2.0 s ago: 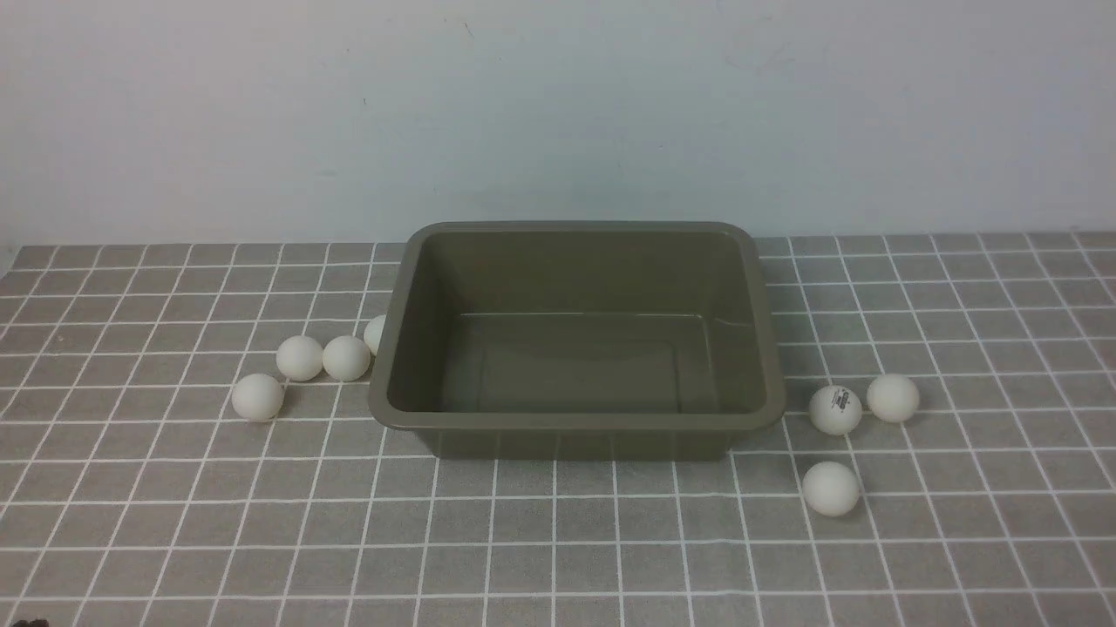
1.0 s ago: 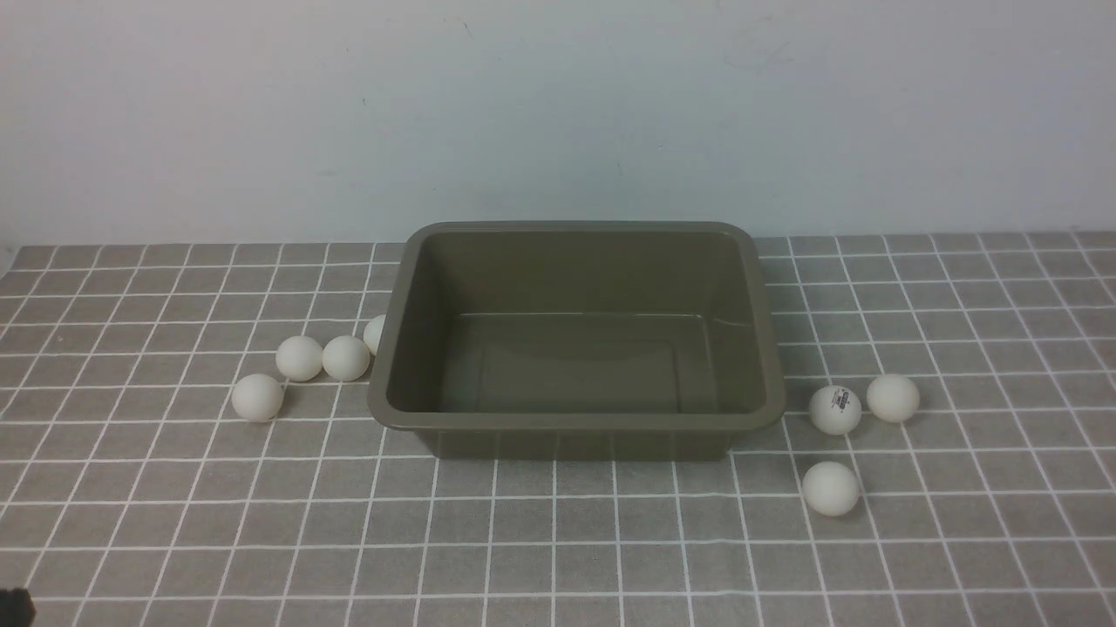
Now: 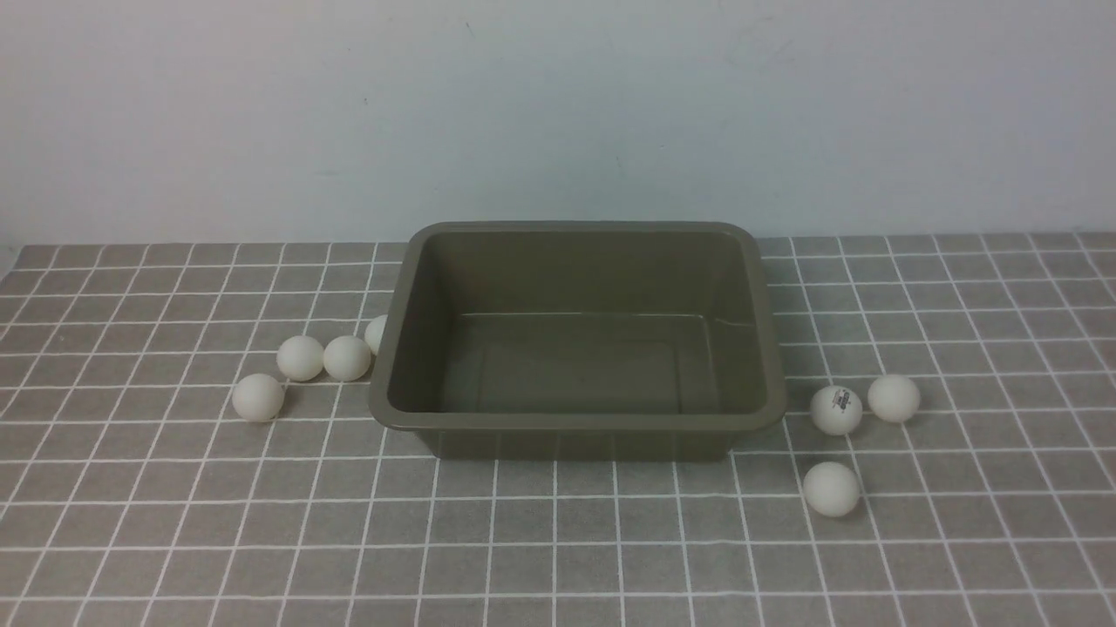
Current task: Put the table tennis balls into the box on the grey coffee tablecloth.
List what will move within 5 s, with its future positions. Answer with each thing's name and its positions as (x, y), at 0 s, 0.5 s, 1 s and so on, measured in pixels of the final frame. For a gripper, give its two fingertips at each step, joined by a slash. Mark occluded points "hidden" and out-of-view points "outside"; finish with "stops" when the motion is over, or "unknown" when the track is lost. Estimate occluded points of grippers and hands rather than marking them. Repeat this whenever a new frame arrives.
white table tennis ball: (256, 397) (256, 397) (256, 397) (256, 397) (256, 397) (240, 385) (221, 356) (444, 373) (494, 371) (515, 371) (538, 382)
white table tennis ball: (893, 397) (893, 397) (893, 397) (894, 397) (895, 397) (907, 377) (919, 332) (710, 382) (618, 372) (566, 348) (551, 333)
robot's left gripper: outside (202, 430)/(203, 430) (231, 356)/(238, 356) (190, 401)/(268, 401) (202, 421)/(276, 419) (217, 402)/(288, 401) (202, 354)/(245, 353) (471, 336)/(510, 344) (261, 226)/(275, 228) (267, 320)/(294, 322) (269, 374)/(314, 380)
robot's right gripper: outside (1112, 378)/(1112, 378) (969, 366)/(973, 366) (874, 359)/(938, 357) (867, 397)/(939, 398) (864, 403)/(935, 404) (888, 327)/(935, 327) (670, 327)/(724, 317) (923, 230)/(957, 224) (836, 453)/(878, 451) (810, 496)/(854, 496)

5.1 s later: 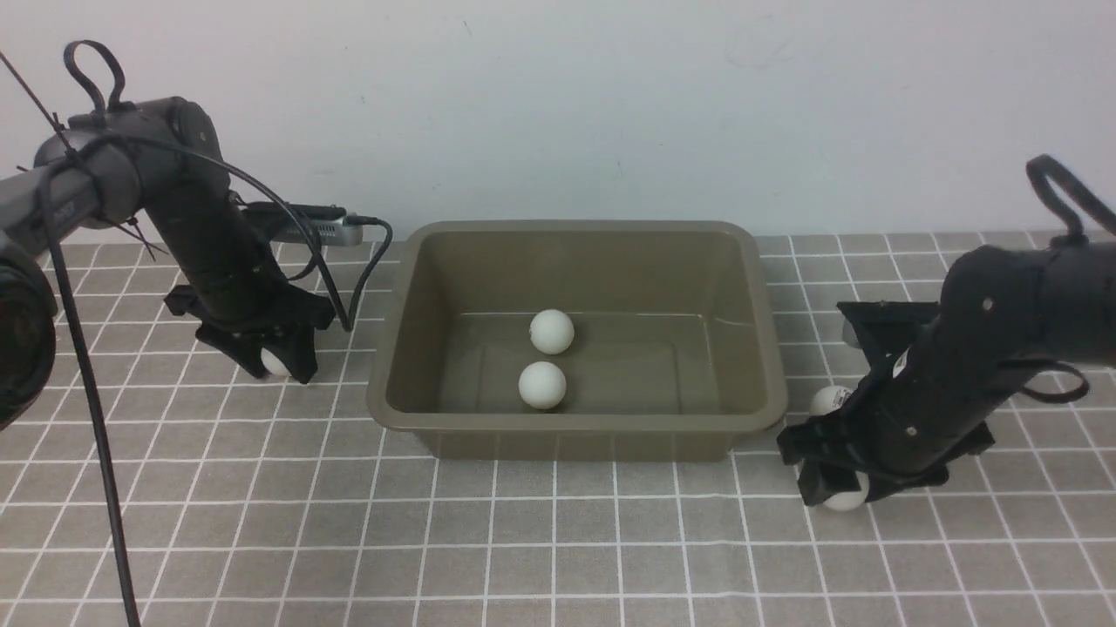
white table tennis ball: (542, 385) (568, 402) (527, 399) (494, 420) (480, 420) (486, 419) (520, 421) (561, 421) (576, 418) (588, 415) (573, 415)
white table tennis ball: (551, 331) (575, 347) (586, 352) (577, 338) (589, 336) (616, 341) (642, 344) (663, 346) (660, 351) (652, 355) (647, 356)
white table tennis ball: (281, 355) hidden (516, 361) (542, 370) (558, 386) (579, 396) (606, 398) (630, 397) stops
white table tennis ball: (842, 484) (793, 282) (623, 385) (616, 379) (610, 377) (620, 377) (646, 380) (675, 384) (682, 384) stops
white table tennis ball: hidden hidden hidden (399, 371) hidden (403, 373) (422, 324) (454, 243) (481, 294) (507, 366) (510, 374)
white table tennis ball: (835, 409) (835, 409) (835, 409) (837, 410) (838, 411) (855, 391) (840, 344) (796, 286) (762, 316) (729, 359) (734, 362)
olive plastic box: (577, 340) (577, 340) (577, 340) (601, 340) (605, 340) (615, 340) (632, 340) (639, 340) (634, 340) stops
robot's left gripper: (270, 369)/(305, 374) (417, 220)/(453, 225) (395, 256)/(416, 260) (374, 356)/(374, 356) (384, 350)/(384, 350) (360, 350)/(402, 359) (372, 372)/(429, 381) (417, 249)/(456, 252) (457, 263)/(517, 278) (357, 256)/(365, 256) (394, 293)/(442, 301)
robot's right gripper: (812, 488)/(859, 487) (760, 283)/(806, 284) (833, 287)/(886, 280) (872, 390)/(900, 389) (810, 402)/(879, 400) (817, 412)/(859, 412) (881, 243)/(930, 242) (771, 275)/(814, 274) (785, 278)/(847, 266) (1085, 206)/(1086, 206) (1055, 214)/(1056, 214)

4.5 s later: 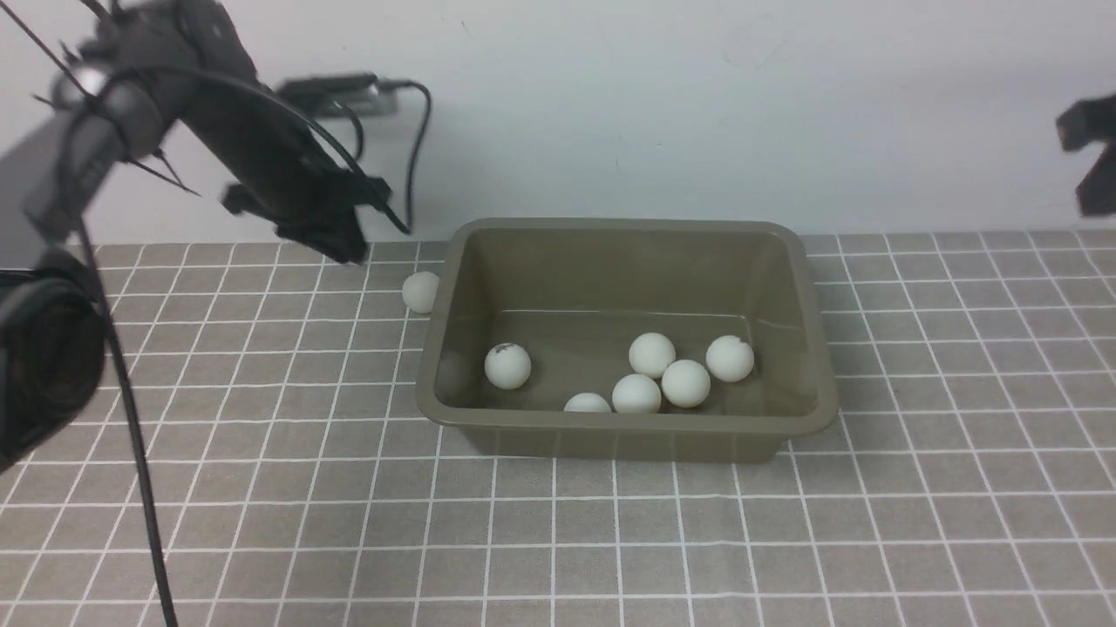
white table tennis ball: (588, 415) (573, 415) stops
white table tennis ball: (422, 293) hidden hidden hidden (588, 381) (598, 382) stops
robot's left gripper: (357, 256)/(365, 256) (394, 293)/(442, 301) (396, 52)/(434, 58) (529, 242)/(577, 258) outside (101, 35)/(101, 35) outside outside (22, 596)/(22, 596) outside outside
robot's right gripper: (1085, 206)/(1086, 206) (1055, 214)/(1056, 214) outside outside outside outside outside outside stops

